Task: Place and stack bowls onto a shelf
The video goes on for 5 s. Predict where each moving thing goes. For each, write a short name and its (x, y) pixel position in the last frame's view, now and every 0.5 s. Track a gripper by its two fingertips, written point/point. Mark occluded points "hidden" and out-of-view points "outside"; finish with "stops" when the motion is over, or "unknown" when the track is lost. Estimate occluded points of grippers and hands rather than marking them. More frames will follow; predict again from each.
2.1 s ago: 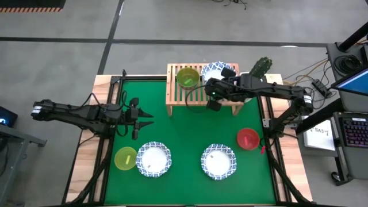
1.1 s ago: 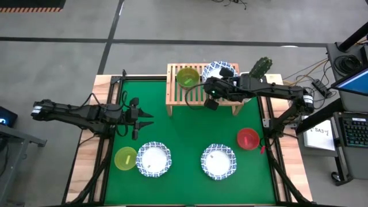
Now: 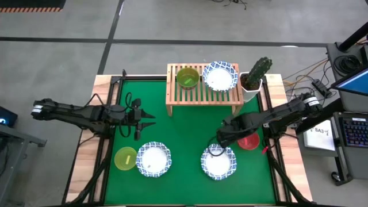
red plastic cup: (248, 139) (248, 138) (248, 137) (247, 136) (247, 136) (247, 136) (240, 136) (224, 134) (208, 123) (193, 77) (193, 69)
robot's left gripper: (156, 118)/(156, 122) (156, 117)/(156, 122) (157, 117)/(157, 121) (157, 117)/(157, 121) (157, 117)/(157, 121) (157, 117)/(157, 122) (157, 117)/(157, 122) (157, 117)/(157, 122) (158, 116)/(158, 121) (154, 106)/(155, 110) (149, 101)/(151, 105)
robot's right gripper: (229, 138)/(234, 135) (235, 141)/(240, 139) (238, 141)/(238, 141) (215, 143)/(215, 143) (206, 130)/(206, 130) (230, 133)/(236, 130) (233, 139)/(238, 137) (234, 137)/(234, 137) (198, 139)/(198, 139) (192, 84)/(192, 84) (189, 77)/(189, 77)

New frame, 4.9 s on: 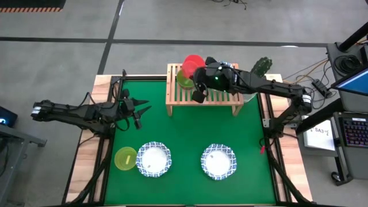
red plastic cup: (194, 67) (189, 75) (187, 78) stops
blue patterned paper bowl: (219, 162) (219, 162) (219, 162) (219, 162) (219, 162) (219, 162) (219, 162) (209, 157) (202, 122) (215, 79) (218, 72)
robot's left gripper: (149, 101)/(151, 105) (149, 103)/(151, 107) (149, 103)/(151, 107) (153, 110)/(155, 113) (162, 116)/(163, 119) (169, 117)/(171, 121) (170, 114)/(171, 118) (168, 107)/(169, 111) (161, 99)/(162, 104) (146, 82)/(149, 86) (146, 81)/(148, 85)
robot's right gripper: (190, 77)/(190, 77) (185, 82)/(185, 81) (188, 82)/(189, 77) (203, 106)/(204, 102) (209, 128)/(209, 123) (220, 145)/(220, 139) (217, 148)/(218, 142) (212, 149)/(212, 149) (208, 87)/(208, 87) (228, 57)/(228, 57) (225, 62)/(229, 59)

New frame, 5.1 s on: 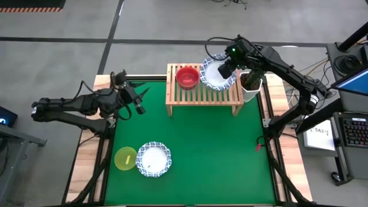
yellow plastic cup: (126, 159) (126, 159) (126, 159) (126, 159) (127, 158) (136, 145) (156, 113) (174, 85) (182, 74) (185, 73) (187, 76)
blue patterned paper bowl: (154, 159) (154, 159) (154, 159) (154, 159) (155, 159) (157, 158) (160, 157) stops
robot's left gripper: (146, 82)/(149, 86) (147, 83)/(150, 87) (142, 139)/(142, 141) (130, 146)/(131, 152) (132, 144)/(132, 150) (129, 144)/(129, 144) (149, 113)/(149, 113) (167, 73)/(167, 73) (175, 65)/(175, 65) (178, 62)/(178, 63) (176, 63)/(178, 66)
robot's right gripper: (227, 62)/(231, 59) (228, 68)/(232, 64) (222, 116)/(223, 112) (217, 155)/(216, 151) (213, 160)/(212, 157) (214, 162)/(214, 159) (215, 161)/(214, 158) (222, 146)/(221, 143) (226, 141)/(226, 139) stops

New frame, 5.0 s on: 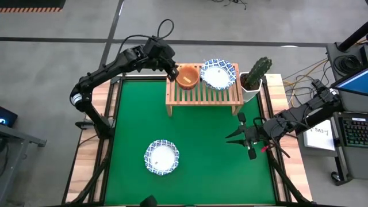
robot's left gripper: (176, 63)/(178, 66) (174, 99)/(174, 102) (163, 127)/(162, 131) (156, 121)/(156, 125) (155, 119)/(155, 123) (155, 119)/(155, 123) (156, 119)/(155, 123) (156, 119)/(156, 122) (154, 113)/(153, 117) (153, 123)/(153, 126) (156, 142)/(155, 144)
robot's right gripper: (226, 142)/(226, 139) (217, 138)/(217, 135) (199, 146)/(199, 143) (184, 142)/(185, 139) (174, 144)/(178, 140) (169, 147)/(172, 143) (173, 144)/(174, 143) (170, 146)/(173, 142) (174, 142)/(174, 142) (191, 121)/(191, 121) (179, 149)/(182, 144)

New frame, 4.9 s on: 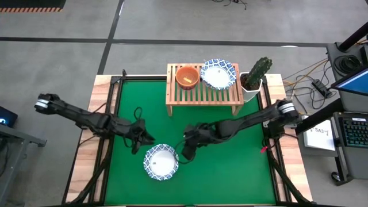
blue patterned paper bowl: (161, 162) (161, 162) (164, 164) (180, 153) (196, 124) (210, 84) (216, 68) (215, 71) stops
robot's left gripper: (154, 141)/(154, 143) (156, 152)/(155, 155) (159, 155)/(159, 158) (167, 141)/(167, 145) (163, 141)/(163, 144) (157, 132)/(158, 136) (156, 129)/(157, 133) (156, 129)/(157, 133) (154, 131)/(154, 134) (146, 127)/(146, 130) (137, 119)/(138, 122)
robot's right gripper: (183, 145)/(185, 141) (173, 155)/(176, 149) (171, 153)/(171, 151) (180, 141)/(180, 141) (199, 101)/(199, 101) (221, 61)/(221, 61) (223, 56)/(224, 55) (226, 55)/(229, 54) (225, 65)/(227, 63) (219, 103)/(219, 101) (224, 110)/(224, 108)

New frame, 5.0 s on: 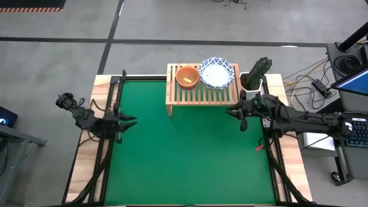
robot's left gripper: (137, 119)/(138, 122) (137, 115)/(137, 118) (139, 110)/(140, 113) (145, 117)/(145, 120) (146, 120)/(145, 123) stops
robot's right gripper: (224, 110)/(224, 108) (229, 114)/(229, 112) (234, 115)/(234, 113) stops

